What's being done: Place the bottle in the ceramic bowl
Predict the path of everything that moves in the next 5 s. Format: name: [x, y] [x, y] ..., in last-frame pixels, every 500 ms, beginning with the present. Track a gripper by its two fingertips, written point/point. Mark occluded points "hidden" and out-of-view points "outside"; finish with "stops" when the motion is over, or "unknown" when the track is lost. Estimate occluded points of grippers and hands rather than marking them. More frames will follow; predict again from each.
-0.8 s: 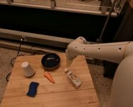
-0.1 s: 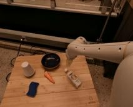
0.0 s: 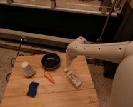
small bottle with white cap: [74, 78] [74, 78] [74, 78] [74, 78] [74, 78] [73, 78] [71, 76] [69, 74] [64, 65] [57, 56] [50, 55]
robot's right gripper: [66, 65]/[65, 51] [66, 65]/[65, 51] [66, 65]/[65, 51] [66, 67]/[66, 54] [68, 85]/[70, 71] [69, 84]/[72, 75] [72, 78]/[72, 77] [70, 72]/[70, 71] [64, 64]/[64, 63] [57, 53]/[57, 52] [47, 52]/[47, 51]

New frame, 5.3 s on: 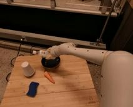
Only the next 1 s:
small bottle with white cap: [45, 54] [46, 56] [47, 57]
robot's right gripper: [45, 55]/[45, 52] [45, 61]/[45, 52] [47, 63]/[47, 51]

